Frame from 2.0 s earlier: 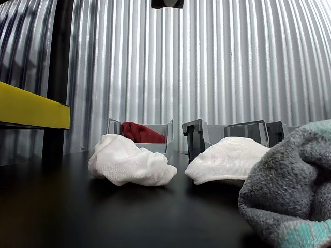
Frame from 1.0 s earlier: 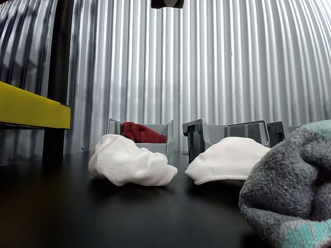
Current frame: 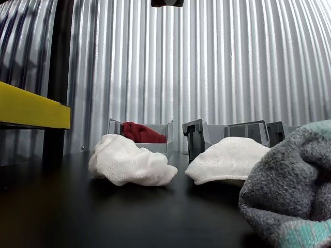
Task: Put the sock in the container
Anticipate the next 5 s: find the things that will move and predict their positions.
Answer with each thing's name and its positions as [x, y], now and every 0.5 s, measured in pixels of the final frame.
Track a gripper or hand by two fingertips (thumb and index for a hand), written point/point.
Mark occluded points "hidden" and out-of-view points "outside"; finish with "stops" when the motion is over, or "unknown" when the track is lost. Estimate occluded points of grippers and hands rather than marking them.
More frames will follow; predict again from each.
dark red sock: hidden hidden hidden hidden hidden [287, 154] [218, 152] [196, 151] [194, 150] [194, 150] [191, 150]
white robot gripper: [170, 6]/[162, 7] [170, 6]/[162, 7] [170, 6]/[162, 7] [170, 6]/[162, 7] [171, 4]/[163, 6] [172, 3]/[163, 4] [172, 3]/[163, 5] [172, 4]/[163, 6] [172, 5]/[163, 6] [173, 10]/[164, 12] [172, 21]/[164, 22]

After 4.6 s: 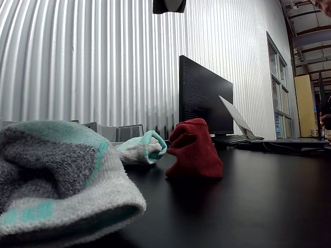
dark red sock: [194, 150] [191, 150] [186, 150] [178, 150] [170, 149] [163, 149] [162, 149] [163, 149] [169, 147] [176, 146] [175, 85]
white robot gripper: [173, 11]/[164, 13] [171, 23]/[164, 25] [170, 38]/[164, 39] [170, 62]/[163, 63] [169, 85]/[162, 86] [169, 107]/[160, 107] [169, 123]/[155, 113] [169, 137]/[153, 121] [170, 148]/[159, 137] [170, 159]/[165, 153] [170, 97]/[166, 95]
human hand on the left: [324, 124]/[321, 119] [317, 123]/[313, 118] [310, 122]/[305, 117] [301, 123]/[296, 119] [291, 124]/[286, 121] [284, 126]/[278, 123] [284, 128]/[278, 125] [283, 129]/[277, 126] [283, 129]/[277, 126] [283, 128]/[277, 126] [291, 120]/[285, 118]
human hand on the right: outside outside [323, 136]/[318, 139] [314, 136]/[308, 139] [305, 136]/[298, 138] [298, 135]/[290, 138] [297, 135]/[289, 138] [297, 135]/[288, 137] [297, 135]/[289, 137] [298, 135]/[290, 137] [317, 136]/[309, 138]

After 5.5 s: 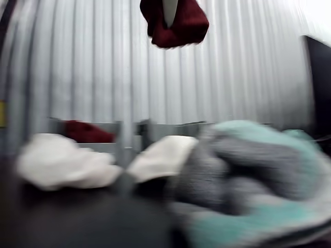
dark red sock: [175, 19] [174, 22] [174, 25] [172, 42] [171, 66] [170, 90] [172, 100] [173, 109] [175, 119] [174, 118] [178, 118]
white robot gripper: [169, 28]/[165, 29] [168, 32]/[165, 34] [168, 37]/[165, 39] [167, 54]/[164, 55] [166, 74]/[164, 75] [165, 97]/[164, 97] [166, 101]/[164, 101] [166, 105]/[163, 105] [167, 110]/[163, 109] [167, 97]/[159, 71] [166, 43]/[160, 35]

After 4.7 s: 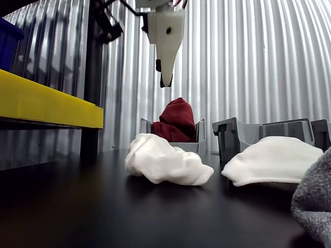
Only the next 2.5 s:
dark red sock: [178, 118] [177, 118] [168, 118] [150, 118] [134, 118] [122, 118]
white robot gripper: [166, 87]/[159, 71] [167, 14]/[161, 10] outside outside [171, 19]/[163, 21] [171, 36]/[162, 38]

